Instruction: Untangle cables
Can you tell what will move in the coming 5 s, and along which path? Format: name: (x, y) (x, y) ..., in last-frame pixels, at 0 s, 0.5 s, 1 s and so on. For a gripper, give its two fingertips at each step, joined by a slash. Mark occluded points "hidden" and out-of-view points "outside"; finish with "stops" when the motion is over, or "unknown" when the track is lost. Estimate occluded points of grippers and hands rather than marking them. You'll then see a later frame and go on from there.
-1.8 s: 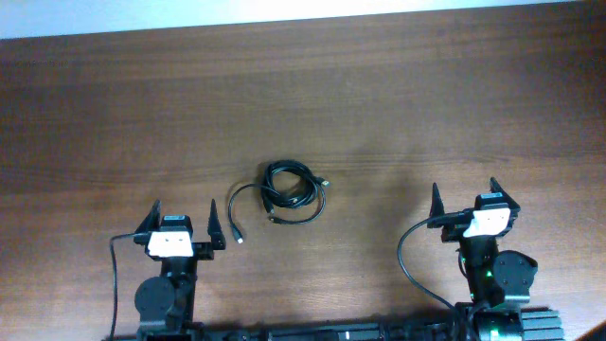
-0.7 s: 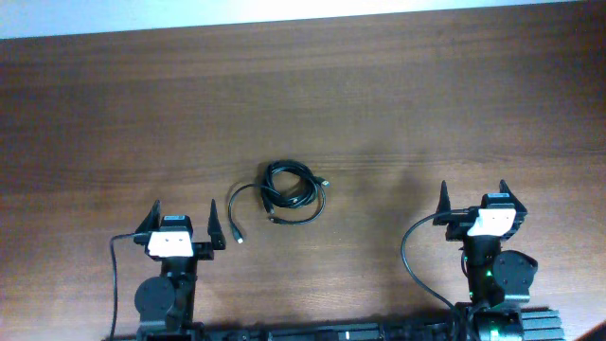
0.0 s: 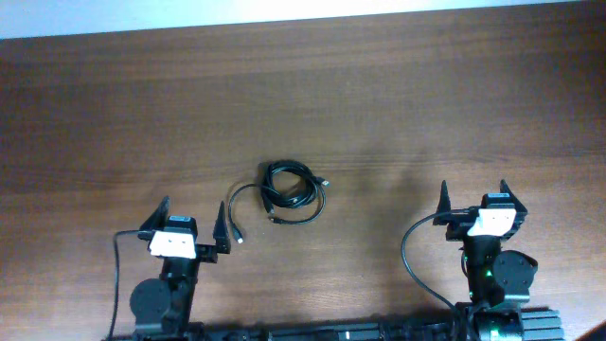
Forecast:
short black cable: (284, 197) (284, 197) (284, 197) (278, 180) (272, 163) (267, 148) (265, 134) (272, 135) (294, 170) (292, 168) (290, 163)
long black cable: (289, 189) (289, 189) (289, 189) (279, 177) (270, 164) (261, 152) (262, 137) (270, 137) (295, 170) (294, 167) (291, 162)
coiled black cable: (290, 187) (290, 187) (290, 187) (281, 175) (272, 163) (263, 152) (263, 137) (271, 136) (293, 171) (291, 169) (289, 164)
robot's left gripper: (169, 197)/(221, 202) (187, 170)/(236, 181) (246, 157)/(277, 164) (258, 172)/(259, 172) (215, 157)/(236, 147) (227, 110)/(264, 130) (249, 127)/(250, 128) (248, 136)/(249, 135) (275, 156)/(276, 157) (250, 136)/(252, 136) (215, 161)/(265, 151)
robot's right gripper: (445, 183)/(497, 182) (445, 183)/(498, 182) (445, 183)/(498, 182) (445, 183)/(498, 182) (445, 183)/(498, 182) (445, 183)/(498, 182) (417, 190)/(461, 181) (375, 171)/(381, 173) (312, 161)/(324, 162) (305, 161)/(306, 161) (315, 160)/(315, 160)

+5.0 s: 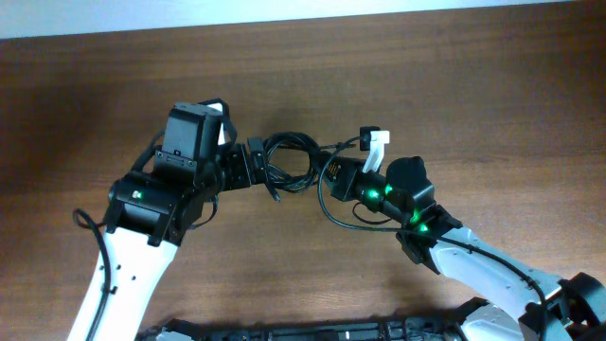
short black cable: (290, 163) (288, 155) (263, 158) (266, 162) (278, 164) (275, 172) (283, 179) (286, 178) (290, 177) (295, 175) (296, 175)
long black cable: (291, 162) (290, 153) (267, 157) (270, 162) (283, 166) (282, 175) (291, 185) (295, 186) (297, 183) (299, 179) (300, 178)
coiled black cable: (289, 164) (286, 156) (262, 159) (265, 163) (278, 165) (274, 173) (282, 180) (286, 182) (291, 180) (296, 177) (298, 177)
robot's left gripper: (215, 161)/(265, 151) (238, 168)/(273, 153) (223, 146)/(226, 146) (239, 145)/(241, 146) (278, 158)/(280, 159) (272, 157)/(274, 159) (271, 141)/(293, 158) (263, 149)/(274, 155) (241, 151)/(241, 151) (251, 148)/(276, 153) (253, 148)/(272, 154)
robot's right gripper: (315, 160)/(315, 160) (311, 153)/(311, 153) (303, 172)/(321, 163) (276, 194)/(276, 193) (291, 169)/(297, 167) (305, 177)/(313, 158) (304, 177)/(304, 177) (304, 180)/(304, 180) (307, 181)/(307, 181) (315, 184)/(315, 184) (313, 182)/(314, 182)

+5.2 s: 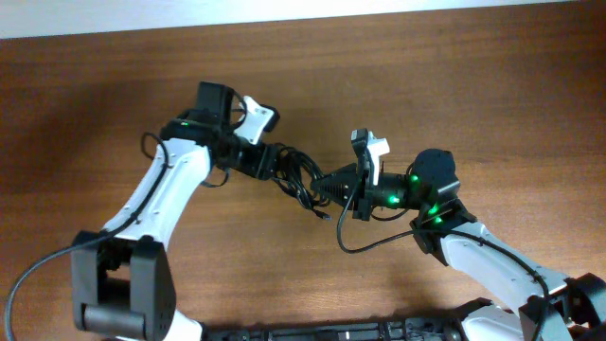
short black cable: (296, 175) (282, 144) (246, 169) (269, 174) (269, 174) (269, 174) (269, 174) (272, 171) (288, 175) (298, 175) (304, 154)
long black cable: (300, 178) (300, 159) (259, 182) (282, 188) (282, 188) (282, 188) (282, 188) (280, 183) (287, 178) (298, 178) (304, 154)
coiled black cable: (298, 177) (304, 164) (260, 187) (286, 200) (286, 200) (286, 200) (286, 200) (283, 198) (279, 187) (293, 184) (298, 157)
robot's left gripper: (263, 156)/(282, 164) (243, 110)/(243, 110) (238, 118)/(238, 118) (174, 158)/(219, 142) (246, 176)/(287, 165) (283, 186)/(319, 168) (243, 189)/(289, 177) (250, 207)/(263, 203) (252, 171)/(253, 171) (233, 145)/(280, 172) (205, 152)/(254, 145)
robot's right gripper: (313, 183)/(313, 183) (322, 181)/(322, 181) (335, 150)/(356, 155) (350, 173)/(373, 181) (357, 177)/(382, 186) (356, 178)/(382, 187) (356, 178)/(382, 187) (356, 180)/(382, 189) (297, 183)/(311, 169) (298, 166)/(299, 166) (311, 144)/(312, 144)

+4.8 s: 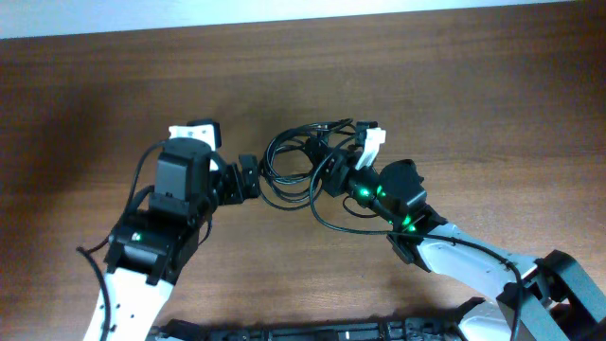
short black cable: (301, 161) (309, 143) (305, 158) (254, 137) (263, 150) (289, 162) (288, 175) (288, 183) (287, 177) (292, 181) (296, 188)
long black cable: (301, 161) (309, 143) (305, 158) (257, 139) (267, 152) (313, 164) (316, 177) (317, 185) (316, 179) (324, 182) (335, 187)
coiled black cable: (295, 164) (303, 146) (300, 161) (248, 145) (258, 155) (269, 174) (272, 186) (273, 194) (274, 186) (284, 188) (292, 193)
robot's left gripper: (204, 166)/(254, 160) (212, 166)/(259, 153) (258, 164)/(288, 154) (235, 140)/(237, 140) (242, 140)/(244, 141) (245, 154)/(251, 156) (227, 150)/(259, 157) (225, 155)/(262, 159) (223, 172)/(265, 162) (223, 165)/(265, 155) (205, 162)/(247, 147)
robot's right gripper: (309, 148)/(310, 148) (322, 129)/(322, 129) (312, 146)/(312, 146) (305, 157)/(320, 157) (302, 136)/(312, 147) (299, 133)/(300, 133) (304, 157)/(304, 157) (310, 167)/(310, 167) (314, 173)/(314, 173) (308, 171)/(326, 170) (311, 181)/(335, 186)

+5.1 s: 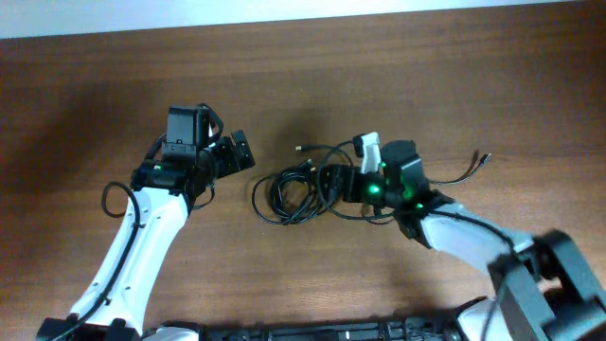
short black cable: (296, 189) (291, 177) (270, 177) (250, 177) (242, 180) (254, 174) (240, 171) (243, 170) (235, 163) (238, 165) (241, 167)
long black cable: (337, 188) (331, 176) (315, 177) (298, 177) (288, 178) (298, 178) (291, 181) stops
coiled black cable: (294, 193) (294, 174) (274, 172) (254, 170) (247, 171) (258, 166) (243, 164) (246, 165) (238, 166) (243, 171) (244, 173)
robot's left gripper: (205, 162)/(247, 147) (205, 169)/(248, 154) (237, 159)/(272, 174) (237, 163)/(238, 163) (226, 172)/(227, 172) (218, 169)/(219, 169) (225, 168)/(226, 168) (224, 171)/(224, 170) (201, 168)/(201, 168) (216, 167)/(217, 167) (215, 167)/(215, 167)
robot's right gripper: (308, 177)/(333, 180) (294, 174)/(294, 174) (286, 187)/(286, 187) (281, 177)/(281, 172) (279, 160)/(294, 144) (315, 151)/(339, 134) (314, 147)/(341, 132) (269, 172)/(272, 169) (317, 162)/(318, 162) (291, 162)/(315, 156) (277, 182)/(290, 169)

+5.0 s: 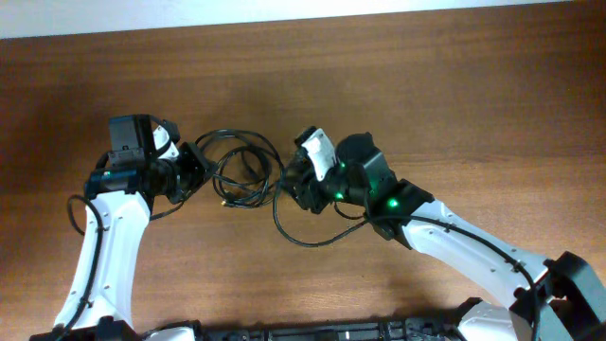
short black cable: (241, 167) (270, 180) (237, 185) (233, 176) (238, 168) (211, 138) (146, 95) (80, 52) (62, 84) (48, 90) (37, 80)
long black cable: (289, 180) (303, 188) (295, 186) (293, 186) (293, 186) (311, 180) (332, 171) (352, 163) stops
coiled black cable: (244, 173) (272, 189) (223, 180) (223, 177) (228, 177) (250, 170) (274, 162) (297, 154) stops
robot's left gripper: (215, 167)/(215, 167) (247, 177)/(248, 176) (189, 136)/(202, 125) (195, 150)/(227, 124) (189, 192)/(198, 186) (305, 134)/(305, 134) (252, 80)/(252, 80) (0, 46)/(0, 46) (16, 159)/(45, 125) (13, 129)/(28, 112) outside/(1, 74)
robot's right gripper: (277, 182)/(290, 169) (304, 168)/(321, 158) (354, 155)/(386, 160) (323, 142)/(341, 136) (288, 169)/(305, 157) (327, 153)/(337, 146) (302, 152)/(340, 149) (324, 152)/(364, 152) stops

